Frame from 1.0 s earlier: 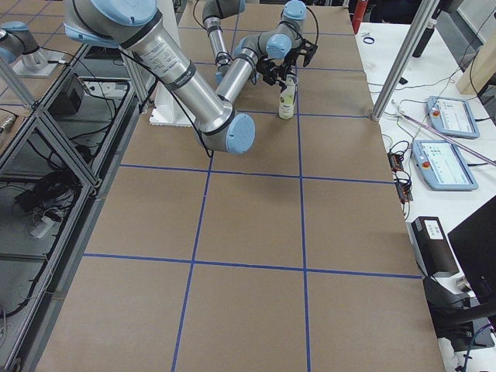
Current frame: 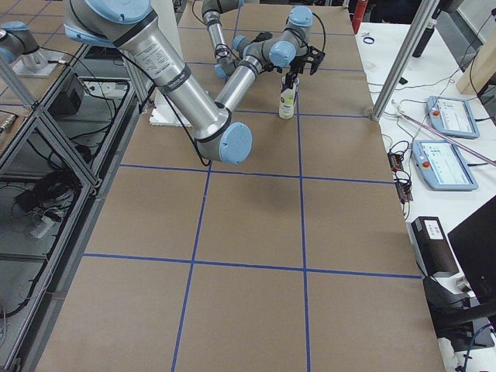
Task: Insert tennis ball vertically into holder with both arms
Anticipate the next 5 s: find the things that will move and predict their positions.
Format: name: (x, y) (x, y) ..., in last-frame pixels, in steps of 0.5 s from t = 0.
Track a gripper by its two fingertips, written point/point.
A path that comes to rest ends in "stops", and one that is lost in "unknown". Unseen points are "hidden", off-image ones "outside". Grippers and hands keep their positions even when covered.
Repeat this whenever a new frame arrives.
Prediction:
robot's left gripper: (293, 63)/(282, 70) (300, 42)/(293, 48) (314, 29)/(311, 37) (329, 22)/(327, 33) (330, 18)/(329, 30) (317, 16)/(317, 24) (300, 14)/(301, 19) (294, 3)/(295, 7) (289, 1)/(290, 6) outside/(289, 5) outside
robot's right gripper: (300, 75)/(291, 90) (308, 96)/(301, 112) (314, 116)/(309, 132) (316, 132)/(313, 150) (313, 145)/(312, 163) (310, 159)/(311, 178) (306, 182)/(308, 202) (299, 204)/(303, 227) (298, 217)/(302, 241) (298, 219)/(303, 243) (297, 221)/(301, 245)

